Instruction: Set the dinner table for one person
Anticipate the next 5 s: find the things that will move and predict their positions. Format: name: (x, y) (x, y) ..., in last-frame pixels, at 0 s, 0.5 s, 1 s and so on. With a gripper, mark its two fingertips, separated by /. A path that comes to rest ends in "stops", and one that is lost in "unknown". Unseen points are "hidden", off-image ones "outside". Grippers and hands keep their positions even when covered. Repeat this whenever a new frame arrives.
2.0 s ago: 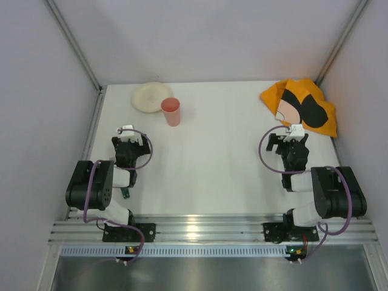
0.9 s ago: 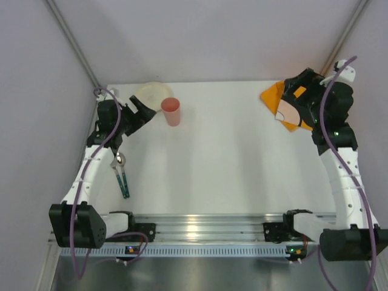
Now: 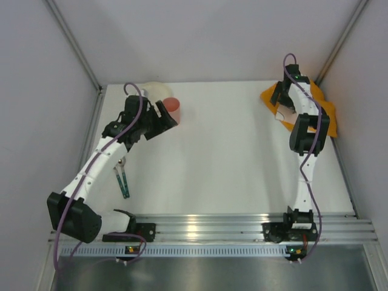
orange Mickey Mouse placemat: (301, 107) (297, 110) (250, 140) (246, 145) (247, 148) (249, 150) (239, 153) (227, 156) stops
robot's left gripper: (162, 131)/(176, 123) (171, 132)/(185, 126) (169, 139)/(184, 134) (181, 154)/(197, 152) (203, 150)/(216, 150) (215, 153)/(215, 153) (176, 139)/(176, 139) (156, 136)/(177, 136) (176, 175)/(195, 176) (184, 181)/(200, 181) (181, 178)/(181, 178)
robot's right gripper: (276, 106)/(294, 112) (281, 118)/(281, 118) (234, 132)/(234, 132) (253, 164)/(253, 164) (256, 165)/(256, 165) (258, 166)/(258, 166) (261, 163)/(262, 163) (252, 158)/(272, 162) (251, 161)/(271, 166) stops

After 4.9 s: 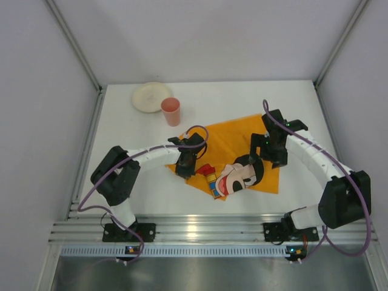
orange Mickey Mouse placemat: (228, 157) (222, 159) (221, 159) (221, 160) (222, 164) (212, 162) (212, 165) (215, 167) (224, 167) (224, 171) (225, 172)
robot's left gripper: (186, 178)/(186, 178) (151, 159)/(173, 158) (158, 188)/(179, 186) (170, 186)/(185, 184) (175, 182)/(175, 182) (146, 170)/(159, 168) (149, 167)/(170, 163) (155, 163)/(175, 159) (163, 153)/(182, 149) (166, 123)/(184, 117) (147, 111)/(164, 103)
robot's right gripper: (251, 164)/(272, 167) (253, 171)/(274, 174) (259, 183)/(279, 187) (264, 185)/(273, 188) (271, 186)/(271, 186) (278, 187)/(278, 187) (257, 148)/(261, 151) (230, 135)/(230, 135) (265, 141)/(265, 141) (251, 139)/(252, 140) (257, 131)/(273, 138)

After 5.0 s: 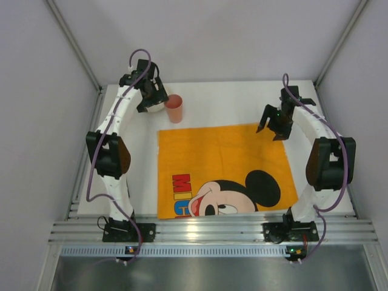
pink cup: (174, 109) (176, 107) (193, 104) (210, 120) (238, 124) (268, 125) (269, 128) stops
cream plate: (152, 97) (152, 97) (152, 97) (152, 97) (152, 97) (152, 97) (152, 97) (152, 97) (152, 97) (160, 95) (191, 104)
robot's left gripper: (148, 111)/(165, 103) (165, 107)/(165, 107) (186, 101)/(186, 101) (205, 107)/(205, 107) (176, 99)/(197, 98) (151, 109)/(171, 104) (148, 109)/(168, 103) (133, 113)/(147, 100) (139, 119)/(151, 107) (147, 107)/(147, 107) (166, 107)/(166, 107)
robot's right gripper: (257, 132)/(273, 139) (261, 144)/(277, 150) (223, 95)/(238, 98) (218, 110)/(222, 110) (248, 122)/(249, 122) (279, 123)/(280, 124) (268, 129)/(288, 135) (280, 107)/(303, 117) (279, 133)/(302, 143) (279, 136)/(302, 145) (280, 125)/(303, 134)

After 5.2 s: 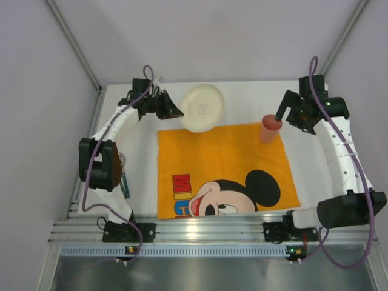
cream plate: (202, 108) (217, 153) (218, 168) stops
green-handled spoon: (124, 173) (124, 173) (124, 173) (124, 173) (124, 173) (125, 172) (135, 158) (157, 132) (182, 127) (197, 132) (226, 137)
green-handled fork: (118, 177) hidden hidden (118, 177) (119, 177) (117, 178) (111, 180) hidden (111, 180) stops
robot's left gripper: (183, 115)/(183, 115) (197, 159)/(202, 159) (170, 146)/(188, 142) (116, 162)/(133, 151) (117, 174)/(134, 163) (125, 173)/(128, 171) (131, 156)/(131, 156) (164, 131)/(164, 131) (182, 124)/(183, 124) (187, 128)/(187, 128) (155, 139)/(174, 130)
robot's right gripper: (279, 120)/(303, 129) (276, 128)/(299, 137) (277, 133)/(300, 142) (252, 138)/(274, 144) (249, 140)/(271, 145) (250, 141)/(271, 146) (251, 141)/(272, 147) (211, 137)/(233, 139) (190, 151)/(210, 155) (186, 150)/(190, 150) (236, 150)/(237, 150)

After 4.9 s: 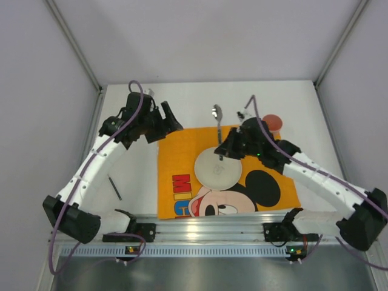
green-handled spoon: (219, 130) (254, 164) (258, 171) stops
green-handled fork: (111, 180) (111, 180) (111, 180) (111, 180) (111, 180) (115, 175) (141, 166) (177, 166) (179, 176) stops
robot's left gripper: (165, 136)/(182, 128) (138, 155)/(158, 146) (128, 164)/(148, 153) (108, 175)/(124, 161) (109, 186)/(122, 172) (119, 178)/(120, 177) (152, 146)/(152, 146) (181, 173)/(181, 173) (180, 183)/(183, 180) (168, 180)/(173, 176) (129, 147)/(148, 139)
robot's right gripper: (217, 151)/(217, 151) (254, 181)/(254, 181) (254, 184)/(265, 186) (259, 182)/(274, 185) (261, 185)/(276, 188) (261, 185)/(277, 187) (262, 187)/(278, 191) (265, 193)/(280, 197) (265, 194)/(280, 198) (265, 196)/(281, 199) (274, 170)/(293, 168)

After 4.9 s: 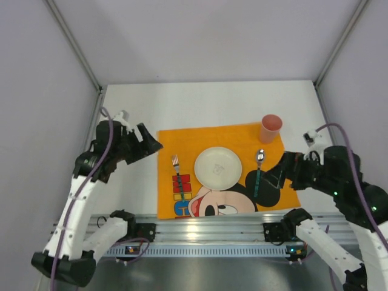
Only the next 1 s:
robot's left gripper: (146, 154)/(162, 146) (114, 155)/(137, 151) (127, 154)/(146, 151)
robot's right gripper: (264, 173)/(283, 173) (281, 178)/(295, 184) (270, 165)/(288, 172)

